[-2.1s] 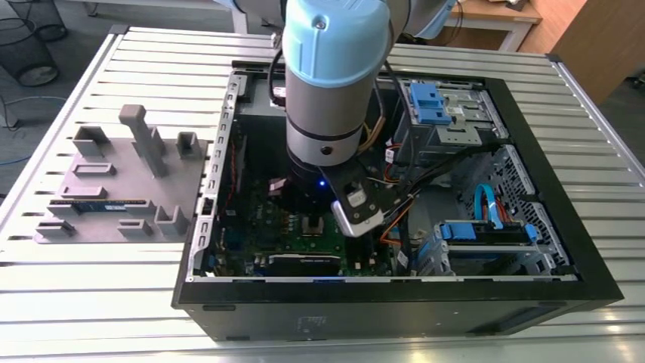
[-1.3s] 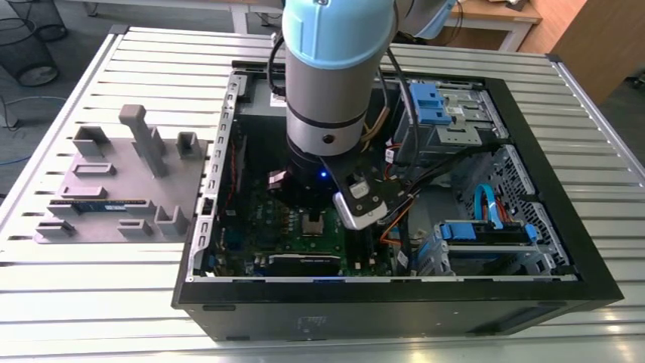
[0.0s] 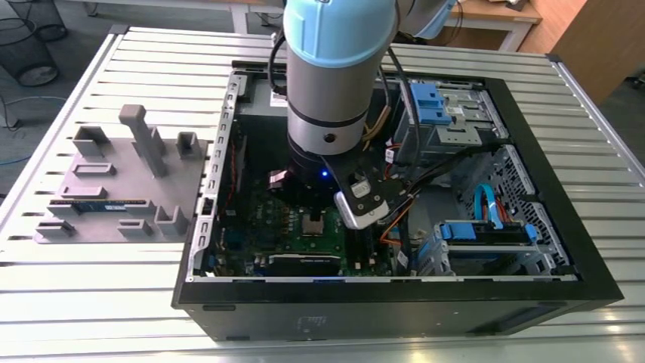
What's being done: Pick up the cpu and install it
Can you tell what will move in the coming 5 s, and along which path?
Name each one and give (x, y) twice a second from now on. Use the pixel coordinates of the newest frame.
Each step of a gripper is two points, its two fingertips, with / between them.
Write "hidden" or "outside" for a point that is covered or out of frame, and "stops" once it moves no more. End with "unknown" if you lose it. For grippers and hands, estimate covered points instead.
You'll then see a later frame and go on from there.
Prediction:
gripper: (320, 219)/(319, 219) (321, 219)/(321, 219) (324, 219)/(323, 219) (327, 219)/(326, 219) (331, 219)/(330, 219) (334, 219)/(334, 219) (335, 219)/(334, 219) (338, 218)/(337, 218) stops

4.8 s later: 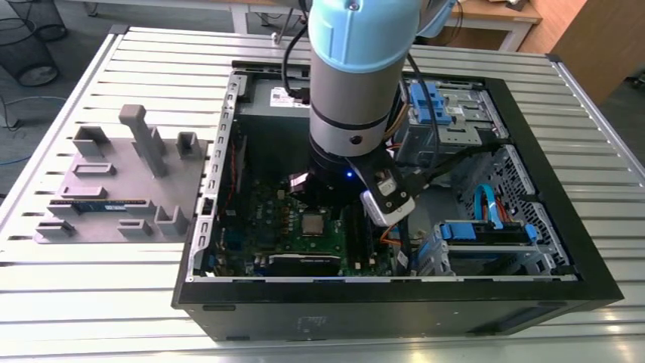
gripper: (338, 216)/(338, 216) (338, 212)/(338, 212) (338, 209)/(338, 209) (341, 207)/(341, 207) (341, 208)/(341, 208) (340, 205)/(340, 205) stops

